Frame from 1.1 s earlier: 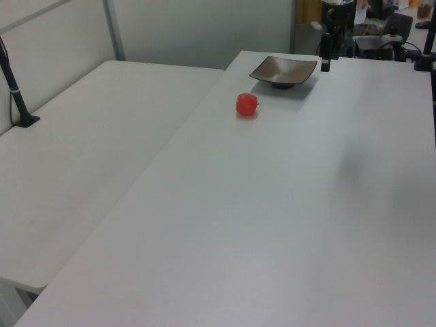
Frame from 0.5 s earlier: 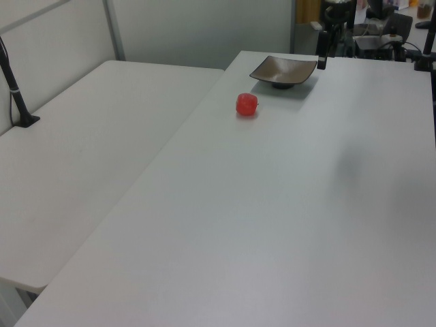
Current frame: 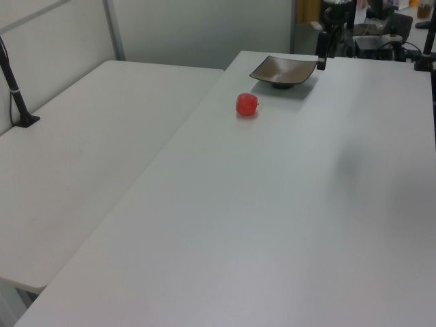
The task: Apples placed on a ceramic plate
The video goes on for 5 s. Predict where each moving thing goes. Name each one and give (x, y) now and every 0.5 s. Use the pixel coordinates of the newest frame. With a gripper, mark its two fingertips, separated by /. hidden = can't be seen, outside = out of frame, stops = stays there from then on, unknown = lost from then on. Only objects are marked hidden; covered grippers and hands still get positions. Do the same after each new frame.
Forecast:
red apple: (247, 104) (247, 104) (247, 104) (247, 104) (247, 104) (247, 104) (247, 104) (246, 105) (245, 106) (244, 102) (248, 81)
gripper: (322, 63)/(314, 75) (309, 75)/(300, 87) (287, 86)/(277, 98) (268, 83)/(259, 96) (262, 85)/(254, 98) (254, 84)/(247, 98) (245, 88)/(237, 102) (237, 97)/(231, 113) (237, 105)/(232, 121) (236, 106)/(233, 120) (240, 79)/(235, 93)

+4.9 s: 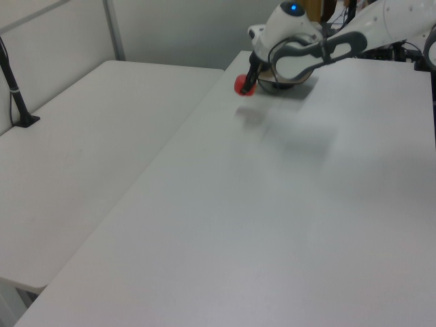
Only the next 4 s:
red apple: (245, 85) (262, 65) (274, 62) (283, 71) (285, 72) (288, 70) stops
gripper: (238, 86)/(233, 100) (260, 59)/(253, 71) (265, 60)/(258, 72) (267, 57)/(258, 73) (266, 57)/(257, 73) (286, 70)/(277, 81) (309, 81)/(302, 90) (324, 69)/(315, 80) (324, 70)/(315, 81)

